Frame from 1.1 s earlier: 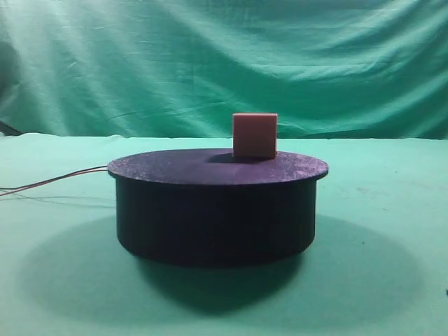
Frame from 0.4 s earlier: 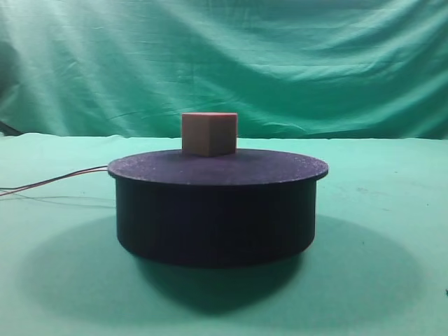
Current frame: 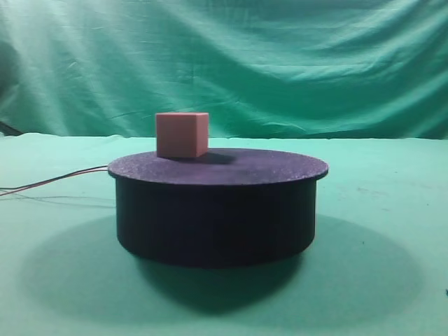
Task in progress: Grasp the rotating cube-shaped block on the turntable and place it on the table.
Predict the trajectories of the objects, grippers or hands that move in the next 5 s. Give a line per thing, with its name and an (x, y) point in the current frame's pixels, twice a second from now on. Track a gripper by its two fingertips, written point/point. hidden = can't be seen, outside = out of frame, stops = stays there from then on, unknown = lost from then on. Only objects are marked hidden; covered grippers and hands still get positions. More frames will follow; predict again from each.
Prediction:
red cube block: (182, 134) (161, 138) (161, 142) (201, 143) (242, 144) (267, 142) (287, 141) (334, 166) (381, 190) (411, 206) (411, 206)
black robot gripper: outside outside outside outside (284, 50)/(333, 74) (277, 83)/(321, 101) (272, 130)/(312, 140) (309, 139)/(361, 148) (345, 149)/(409, 155) (368, 155)/(440, 160) outside

